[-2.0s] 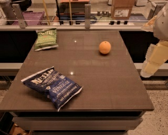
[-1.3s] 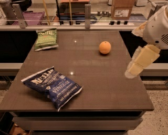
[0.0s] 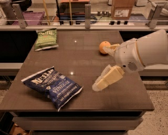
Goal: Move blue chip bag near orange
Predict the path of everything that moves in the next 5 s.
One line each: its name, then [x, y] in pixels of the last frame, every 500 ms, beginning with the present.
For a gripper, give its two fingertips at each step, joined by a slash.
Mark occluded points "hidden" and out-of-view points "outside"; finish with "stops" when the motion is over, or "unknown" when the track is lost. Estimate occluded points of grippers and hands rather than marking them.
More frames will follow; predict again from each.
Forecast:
blue chip bag: [52, 87] [52, 87] [52, 87] [52, 87] [52, 87] [52, 87] [52, 87] [48, 88] [43, 91] [41, 91] [40, 91]
robot gripper: [104, 49]/[95, 89] [97, 52]/[88, 92] [91, 56]/[82, 95] [85, 57]/[75, 97] [79, 61]/[70, 100] [74, 65]/[66, 103] [67, 70]/[60, 110] [59, 77]/[52, 108] [55, 82]/[51, 100] [53, 85]/[51, 97] [53, 85]/[50, 96]

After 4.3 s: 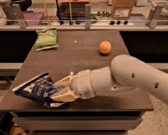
blue chip bag: [41, 91] [41, 91] [42, 87] [50, 79] [59, 68] [67, 55] [72, 42] [73, 35] [73, 32] [72, 31] [71, 31]
robot gripper: [53, 85]/[51, 97] [53, 85]/[50, 97] [55, 81]/[52, 92] [63, 73]/[59, 83] [72, 63]/[67, 72] [79, 51]/[73, 59] [82, 38]/[77, 45] [82, 31]/[77, 38] [80, 28]/[75, 34] [78, 28]/[73, 33] [76, 27]/[71, 32]

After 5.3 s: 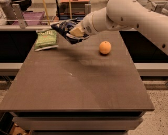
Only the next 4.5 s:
blue chip bag: [70, 31] [71, 31] [71, 32] [70, 32] [69, 33] [70, 35] [70, 36] [70, 35] [71, 37] [71, 39]
robot gripper: [75, 27]/[70, 32] [74, 27]/[69, 32] [73, 28]/[68, 32] [71, 28]/[67, 32] [70, 29]/[66, 33] [71, 31]/[66, 35] [71, 32]/[66, 36] [71, 31]/[66, 35] [74, 29]/[62, 38] [76, 27]/[57, 40]

